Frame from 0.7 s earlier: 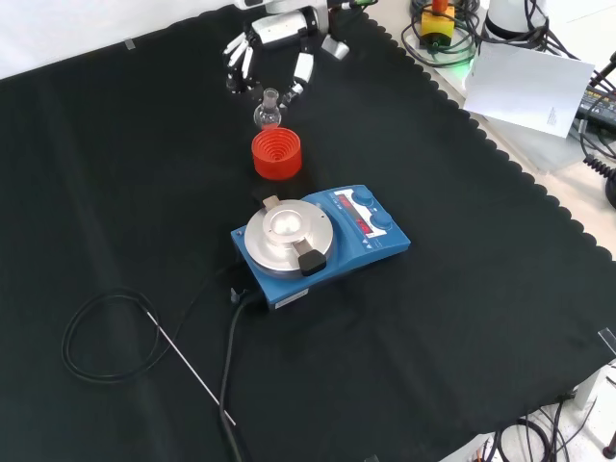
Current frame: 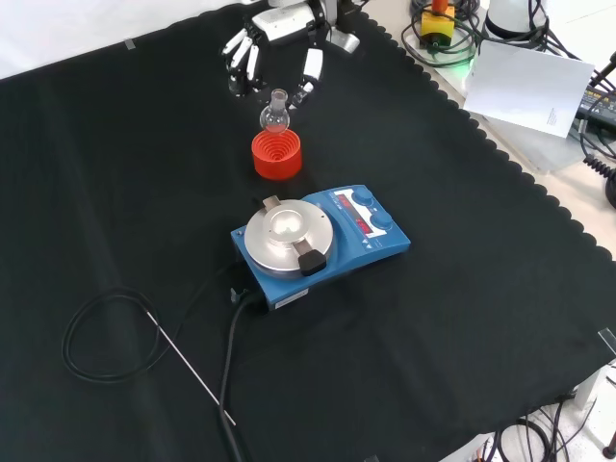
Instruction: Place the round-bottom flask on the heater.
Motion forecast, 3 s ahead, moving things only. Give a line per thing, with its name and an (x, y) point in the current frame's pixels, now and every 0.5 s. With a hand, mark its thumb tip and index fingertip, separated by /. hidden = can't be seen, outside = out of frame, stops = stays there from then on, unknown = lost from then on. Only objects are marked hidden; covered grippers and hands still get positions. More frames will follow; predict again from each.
glass round-bottom flask: (275, 114) (272, 136) (274, 168) (283, 193) (285, 203) (286, 209) (287, 215)
five-fingered robot hand: (289, 106)/(267, 96) (287, 124)/(263, 118) (288, 154)/(264, 151) (296, 181)/(272, 177) (299, 190)/(274, 187) (300, 194)/(275, 194) (301, 198)/(275, 201)

